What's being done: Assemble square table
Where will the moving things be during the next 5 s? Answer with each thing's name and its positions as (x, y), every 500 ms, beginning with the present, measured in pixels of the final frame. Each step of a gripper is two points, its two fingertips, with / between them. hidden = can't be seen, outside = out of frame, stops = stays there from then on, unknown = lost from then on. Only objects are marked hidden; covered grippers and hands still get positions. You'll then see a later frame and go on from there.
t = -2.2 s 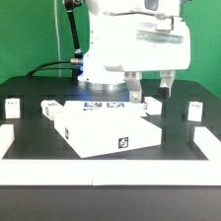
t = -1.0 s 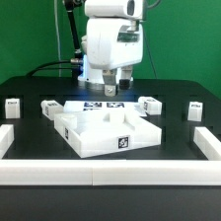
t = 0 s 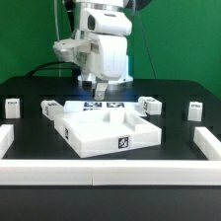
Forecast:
white square tabletop: (105, 132) (105, 132) (105, 132) (104, 132) (103, 133) (107, 134) (128, 141) (142, 145) (140, 143) (143, 143) (157, 147)
gripper: (96, 98)/(86, 90) (91, 103)/(82, 94) (94, 123)/(86, 112) (91, 126)/(85, 116) (88, 121)/(87, 120) (88, 121)/(87, 120) (116, 128)/(116, 126) (131, 132)/(131, 130) (128, 129)/(128, 127) (128, 128)/(128, 127) (142, 134)/(142, 132)

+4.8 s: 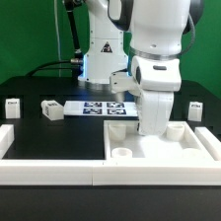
gripper: (142, 132)/(141, 131) (142, 134)/(142, 131) (144, 141)/(140, 125) (144, 142)/(140, 125) (145, 137)/(143, 121) (166, 111)/(177, 101) (165, 109)/(184, 101) (180, 105)/(209, 104) (181, 105)/(212, 106) (183, 105)/(214, 105) (183, 106)/(213, 109)

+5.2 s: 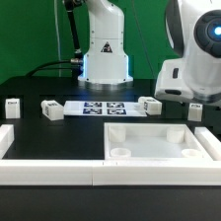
white table leg: (195, 111) (195, 111) (195, 111) (197, 111) (196, 107) (193, 91) (191, 84) (189, 77) (190, 73) (202, 76) (200, 81)
gripper: (186, 105)/(216, 108) (185, 108)/(213, 112) (185, 110)/(211, 113) (192, 110)/(204, 112) (192, 110)/(204, 112) (185, 87)/(199, 88) (184, 79)/(199, 79) (179, 76)/(195, 76) (182, 62)/(199, 61) (192, 65)/(210, 63) (200, 66)/(217, 63)

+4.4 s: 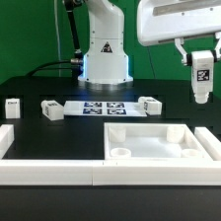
white table leg: (202, 76) (201, 80) (199, 84) (198, 92) (197, 100) (196, 109) (197, 119) (199, 129) (197, 133) stops
gripper: (192, 64)/(210, 62) (202, 65)/(219, 62) (193, 70)/(210, 68) (174, 75)/(193, 75) (183, 82)/(201, 82) (186, 98)/(205, 98) (188, 108)/(206, 108) (190, 116)/(208, 116) (190, 119)/(208, 119) (179, 119)/(219, 119) (177, 119)/(218, 119)

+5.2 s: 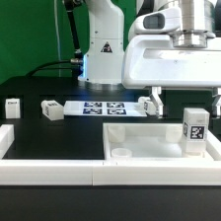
white square tabletop: (156, 148) (156, 148) (156, 148) (156, 148) (156, 147) (156, 147) (156, 147) (156, 147) (158, 147) (159, 146) (163, 146)
white table leg: (195, 134) (195, 134) (196, 133) (196, 132) (196, 131) (197, 131) (197, 131) (197, 131) (202, 130) (203, 132) (203, 132)
gripper: (168, 118)/(209, 119) (172, 121)/(214, 121) (181, 121)/outside (199, 121)/(207, 121) (205, 122)/(205, 122) (192, 114)/(207, 115) (180, 106)/(219, 106) (182, 125)/(218, 123) (189, 126)/(211, 125) (192, 126)/(208, 125) (198, 125)/(216, 128)

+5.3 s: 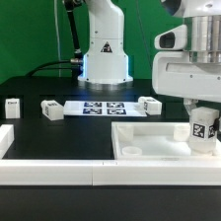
gripper: (200, 126)/(217, 129) (205, 127)/(215, 131) (207, 127)/outside (195, 127)/outside (185, 126)/outside (187, 128)/(218, 127) (194, 127)/(213, 128) (204, 127)/(212, 131) (195, 126)/outside (187, 128)/outside (180, 128)/(219, 126)

